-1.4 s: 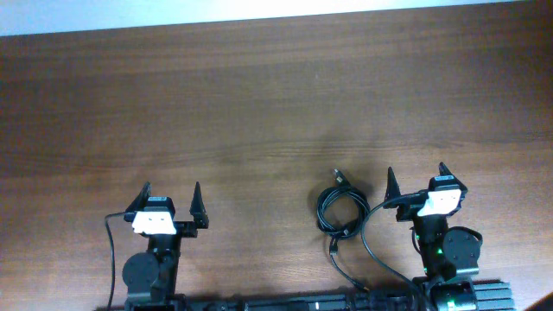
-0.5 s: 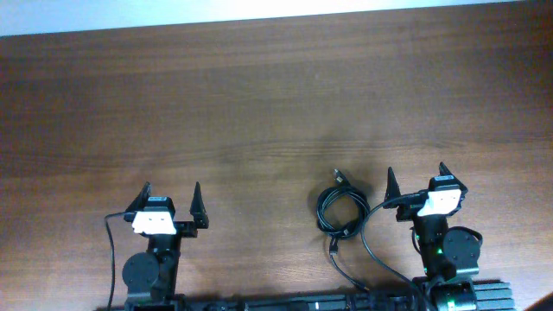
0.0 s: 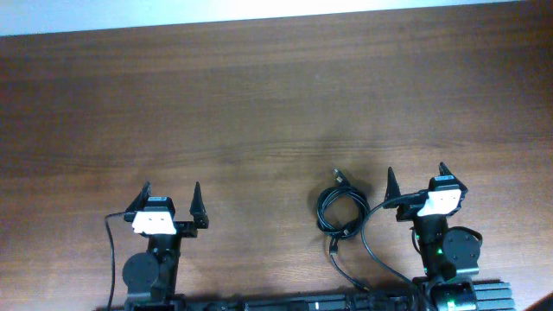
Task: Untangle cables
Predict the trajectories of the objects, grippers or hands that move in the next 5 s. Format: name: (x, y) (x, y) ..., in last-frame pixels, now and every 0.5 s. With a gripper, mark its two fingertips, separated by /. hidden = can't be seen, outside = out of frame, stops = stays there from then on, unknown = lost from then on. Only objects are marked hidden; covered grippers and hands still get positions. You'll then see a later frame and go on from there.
robot's left gripper: (151, 183)/(197, 183) (151, 183)/(197, 183) (151, 183)/(197, 183) (145, 182)/(194, 183) (162, 165)/(207, 170) (181, 155)/(223, 168) (182, 147)/(224, 161) (182, 145)/(223, 158) (173, 133)/(216, 145) (173, 133)/(216, 145) (197, 120)/(235, 136)

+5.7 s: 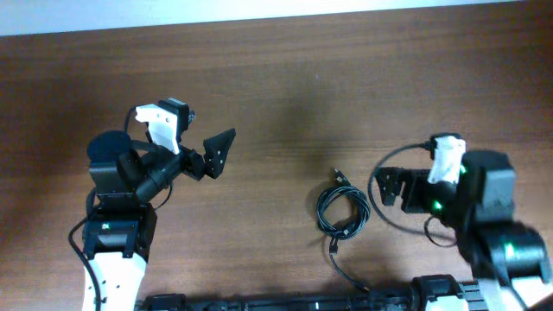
black cable bundle: (342, 216) (342, 216) (342, 216) (340, 212) (329, 194) (322, 161) (319, 148) (313, 143) (312, 139) (306, 125) (304, 120)
robot's left gripper: (195, 114)/(234, 132) (194, 115)/(233, 130) (199, 121)/(236, 135) (199, 121)/(236, 135) (201, 122)/(237, 136) (249, 148)/(278, 176) (266, 123)/(296, 155) (296, 129)/(316, 152) (313, 135)/(314, 135) (291, 111)/(292, 112) (296, 115)/(297, 116)
robot's right gripper: (376, 172)/(417, 174) (357, 197)/(393, 205) (350, 202)/(386, 209) (348, 199)/(369, 197) (349, 200)/(349, 200) (341, 147)/(342, 147) (339, 137)/(339, 137) (332, 124)/(332, 124) (329, 130)/(335, 123) (333, 153)/(361, 130) (334, 139)/(369, 121)

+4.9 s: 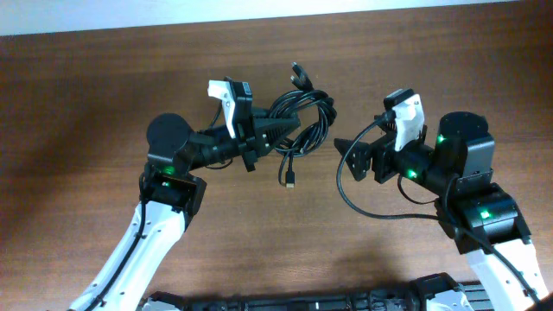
black cable bundle: (302, 121) (310, 116) (318, 111) (317, 105) (305, 96) (308, 100) (315, 110) (320, 115) (312, 112) (295, 102) (302, 131)
robot's left gripper: (298, 120)/(299, 121) (313, 110)/(314, 112) (322, 111)/(323, 113) (317, 99)/(318, 101) (292, 85)/(293, 85) (299, 87)/(300, 88) (311, 103)/(312, 105) (315, 111)/(316, 112) (319, 114)/(320, 116) (290, 94)/(290, 95) (300, 128)/(300, 130)
robot's right gripper: (336, 142)/(372, 119) (334, 125)/(348, 118) (335, 122)/(340, 120) (334, 126)/(334, 126) (332, 138)/(332, 138) (328, 139)/(348, 136) (328, 134)/(348, 130) (329, 134)/(349, 130) (343, 138)/(367, 139) (350, 139)/(375, 140) (348, 153)/(374, 129)

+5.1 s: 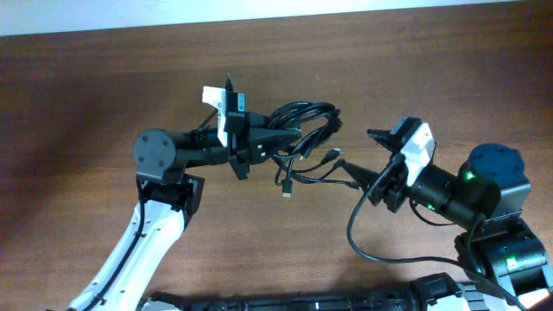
black cable bundle: (304, 138) (316, 164) (312, 156) (315, 147) (318, 149) (316, 156) (316, 160) (319, 166) (323, 172) (327, 178) (332, 185)
robot's left gripper: (300, 131)/(300, 134) (314, 157)/(314, 160) (306, 143)/(306, 145) (305, 136)/(305, 138) (307, 125)/(308, 127) (309, 151)/(309, 153) (309, 153)/(309, 156) (325, 170)/(325, 172) (335, 184)/(335, 187) (328, 193)/(327, 195) (320, 177)/(320, 180)
robot's right gripper: (343, 163)/(365, 134) (343, 161)/(348, 149) (345, 156)/(346, 156) (354, 136)/(354, 135) (342, 164)/(361, 138) (359, 143)/(390, 113) (358, 152)/(391, 117) (358, 151)/(391, 116) (362, 139)/(401, 102) (376, 128)/(419, 98) (356, 159)/(389, 123)

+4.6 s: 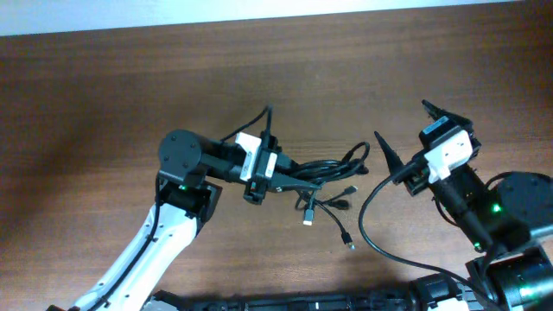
black cable bundle: (327, 179) (333, 186) (337, 190) (323, 177) (313, 148) (327, 144) (333, 147) (338, 145) (343, 142) (343, 138) (320, 129)
robot's left gripper: (323, 185)/(322, 187) (324, 182)/(323, 184) (336, 196)/(335, 199) (319, 173)/(319, 176) (309, 135)/(310, 138) (325, 136)/(325, 138) (331, 144)/(331, 146) (342, 155)/(343, 157) (344, 155)/(344, 157) (346, 156)/(346, 158) (319, 133)/(319, 135)
robot's right gripper: (377, 133)/(418, 104) (353, 162)/(383, 126) (350, 155)/(380, 117) (350, 166)/(379, 131) (363, 151)/(403, 119) (355, 147)/(397, 112) (363, 125)/(411, 94) (373, 111)/(426, 85) (381, 98)/(439, 74) (388, 99)/(449, 79) (380, 126)/(434, 101)

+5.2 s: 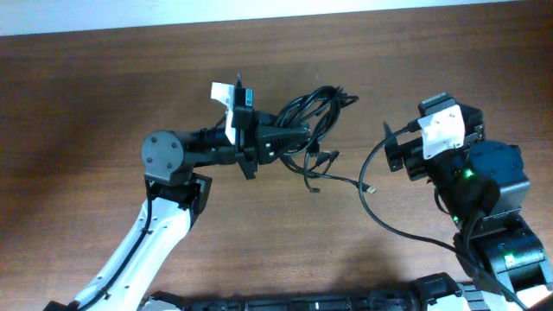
black cable bundle: (314, 129) (322, 145) (323, 149) (320, 140) (310, 139) (311, 153) (315, 156) stops
robot's left gripper: (310, 132)/(310, 133) (318, 144)/(318, 146) (318, 158)/(318, 160) (318, 143)/(318, 145) (306, 139)/(306, 141) (307, 159)/(306, 161) (310, 160)/(309, 162) (310, 160)/(309, 162) (315, 166)/(315, 169) (321, 175)/(321, 177) (320, 187)/(319, 189)
robot's right gripper: (384, 124)/(439, 101) (357, 127)/(405, 90) (358, 112)/(407, 81) (341, 152)/(378, 118) (341, 150)/(379, 121) (364, 128)/(412, 104) (356, 143)/(400, 117) (356, 137)/(401, 108) (351, 132)/(395, 100) (353, 101)/(402, 71) (420, 68)/(483, 69)

